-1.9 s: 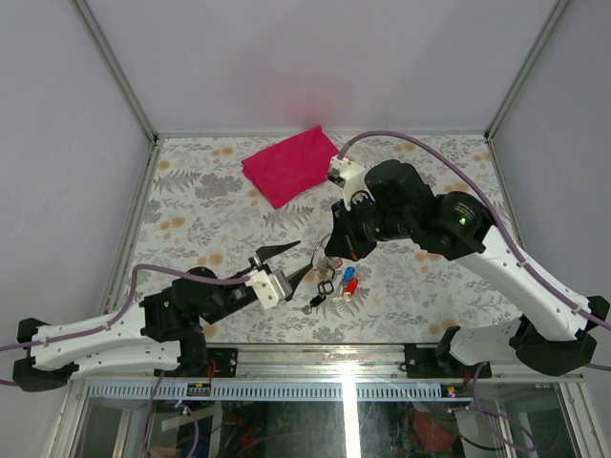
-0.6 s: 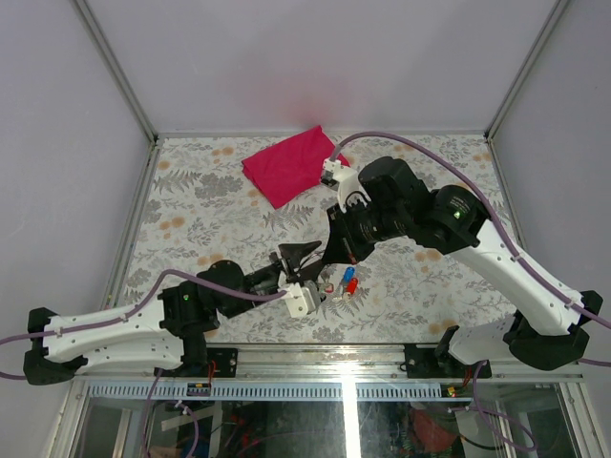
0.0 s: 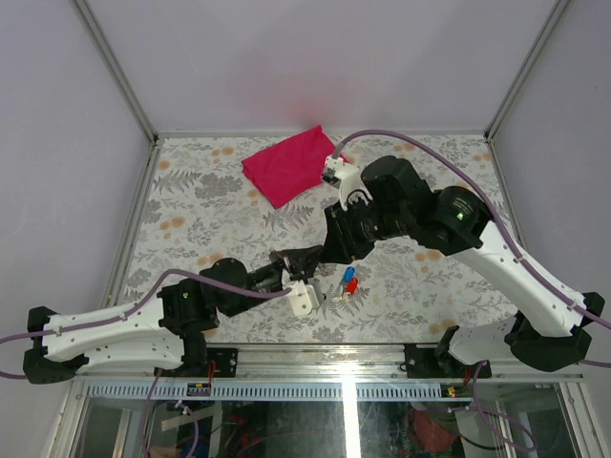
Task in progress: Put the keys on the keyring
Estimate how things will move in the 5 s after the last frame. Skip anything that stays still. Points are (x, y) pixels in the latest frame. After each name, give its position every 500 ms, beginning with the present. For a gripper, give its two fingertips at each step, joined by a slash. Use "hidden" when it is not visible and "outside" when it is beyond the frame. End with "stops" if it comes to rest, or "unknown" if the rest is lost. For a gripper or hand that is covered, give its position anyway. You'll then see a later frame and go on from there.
robot's left gripper: (324, 249)/(324, 251) (323, 241)/(324, 243) (322, 240)/(322, 242) (321, 239)/(322, 241) (317, 234)/(322, 243) (313, 234)/(319, 243) (319, 237)/(323, 244) stops
robot's right gripper: (321, 258)/(326, 254) (336, 244)/(348, 232) (327, 237)/(336, 228) (324, 238)/(330, 233) (324, 238)/(324, 238) (321, 238)/(321, 238) (322, 239)/(322, 239) (322, 240)/(322, 240) (322, 239)/(322, 239) (321, 238)/(327, 233) (343, 234)/(351, 227)

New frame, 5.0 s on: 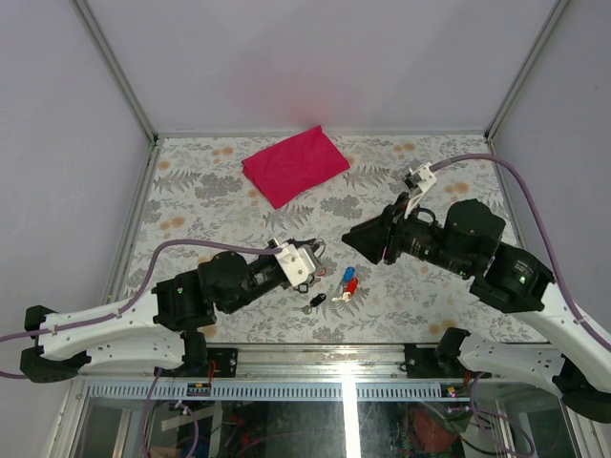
large metal keyring with keys: (310, 263) (308, 263) (304, 270) (286, 257) (278, 253) (278, 255) (273, 254) stops
key with black tag: (314, 303) (314, 303) (314, 303) (314, 303) (314, 303) (314, 303) (314, 303) (314, 303) (314, 303) (314, 303) (314, 289)
robot's left gripper: (317, 241)/(319, 244) (316, 242)/(318, 245) (310, 246)/(312, 249) (297, 227)/(299, 229) (293, 226)/(295, 227) (274, 215)/(277, 217) (270, 217)/(272, 219) stops
robot's right gripper: (343, 235)/(351, 228) (342, 248)/(351, 243) (353, 282)/(364, 280) (355, 295)/(364, 295) (348, 288)/(356, 289) (331, 297)/(339, 299) (306, 295)/(316, 298) (306, 302)/(316, 304) (306, 305)/(315, 307) (311, 307)/(311, 307) (314, 288)/(314, 288)

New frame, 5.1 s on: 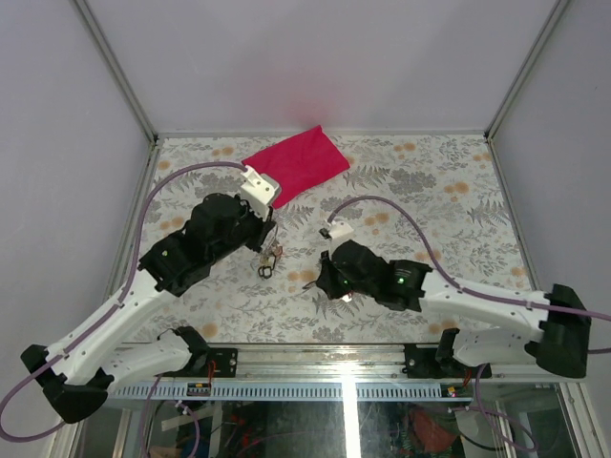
large metal keyring with keys: (270, 251) (278, 245) (286, 250) (295, 256) (300, 260) stops
key with black tag: (314, 283) (328, 268) (327, 258) (323, 251) (319, 246) (317, 246) (316, 246) (316, 245) (317, 244) stops
robot's left gripper: (271, 219)/(274, 220) (280, 213)/(282, 215) (298, 229)/(300, 232) (308, 238)/(309, 241) (311, 239)/(312, 242) stops
robot's right gripper: (318, 282)/(318, 282) (329, 265)/(329, 265) (325, 255)/(325, 255) (328, 245)/(328, 245) (321, 243)/(321, 243) (318, 243)/(318, 243) (317, 243)/(317, 243) (318, 240)/(318, 240) (318, 240)/(318, 240) (320, 238)/(320, 238) (323, 235)/(323, 235)

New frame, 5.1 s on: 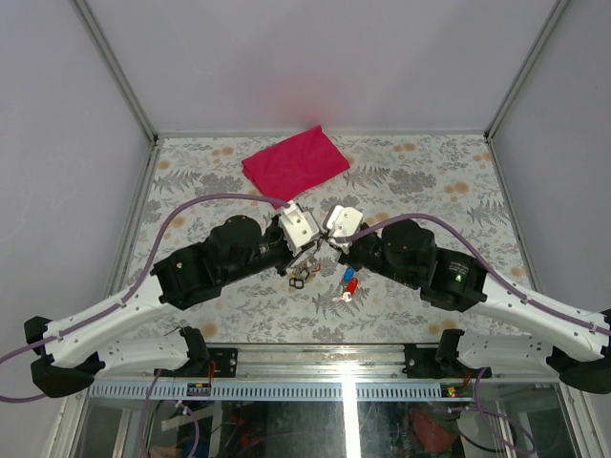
key with black tag: (321, 242) (322, 245) (324, 248) (322, 250) (317, 253) (313, 254) (311, 250) (309, 247) (309, 244) (307, 239) hidden
robot's left gripper: (313, 239)/(315, 242) (315, 247)/(317, 250) (316, 251)/(318, 254) (318, 255)/(319, 258) (317, 258)/(318, 261) (309, 252)/(311, 255) (309, 250)/(310, 253) (304, 248)/(306, 251) (302, 241)/(304, 244) (301, 239)/(303, 242) (301, 237)/(303, 239)
robot's right gripper: (323, 235)/(323, 235) (324, 241)/(324, 241) (325, 244)/(325, 244) (323, 243)/(325, 239) (324, 248)/(327, 241) (325, 248)/(333, 241) (314, 255)/(322, 252) (320, 263)/(329, 256) (308, 262)/(317, 250) (309, 262)/(318, 251) (317, 228)/(325, 222)

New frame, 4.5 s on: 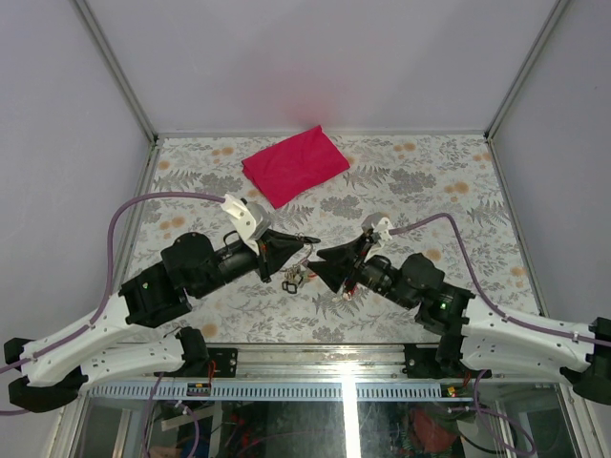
key with black tag: (307, 239) hidden hidden hidden hidden hidden (301, 248) (301, 250) (300, 252) (300, 254) hidden
robot's left gripper: (301, 239)/(303, 242) (300, 237)/(303, 239) (300, 237)/(303, 239) (302, 239)/(304, 241) (303, 240)/(305, 243) (301, 240)/(306, 246) (299, 244)/(305, 252) (299, 249)/(305, 257) (298, 251)/(304, 261) (300, 259)/(301, 260) (304, 256)/(304, 257)
robot's right gripper: (309, 262)/(318, 252) (318, 228)/(326, 222) (302, 237)/(310, 233) (300, 234)/(307, 231) (300, 233)/(302, 232) (302, 233)/(302, 233) (304, 234)/(304, 234) (305, 233)/(305, 233) (305, 231)/(305, 231) (308, 232)/(308, 232) (291, 238)/(295, 235)

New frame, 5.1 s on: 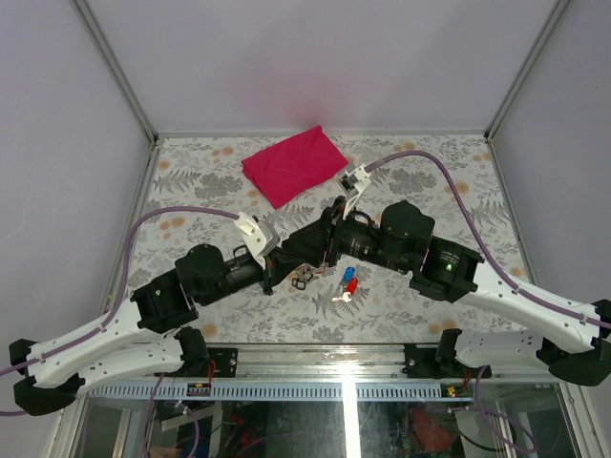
large metal keyring with keys: (305, 267) (308, 266) (308, 266) (308, 266) (314, 263) (323, 259) (325, 262) (323, 269) (322, 273) (320, 271) (311, 268)
key with black tag: hidden (300, 257) (301, 258) (300, 257) (307, 261) (319, 269) (323, 278) (319, 286) (317, 291) (315, 288) (305, 284)
robot's left gripper: (304, 257)/(305, 258) (300, 258)/(301, 259) (302, 261)/(302, 262) (300, 261)/(300, 262) (287, 250)/(293, 262) (275, 242)/(284, 256) (287, 234)/(299, 256) (300, 231)/(313, 256) (313, 243)/(319, 256) (315, 254)/(316, 255) (302, 254)/(302, 255)
robot's right gripper: (283, 242)/(290, 235) (316, 240)/(326, 227) (316, 257)/(326, 237) (311, 247)/(316, 238) (321, 237)/(321, 237) (335, 240)/(335, 240) (331, 244)/(331, 244) (327, 249)/(327, 249) (323, 254)/(323, 254) (321, 255)/(323, 249) (342, 263)/(346, 251)

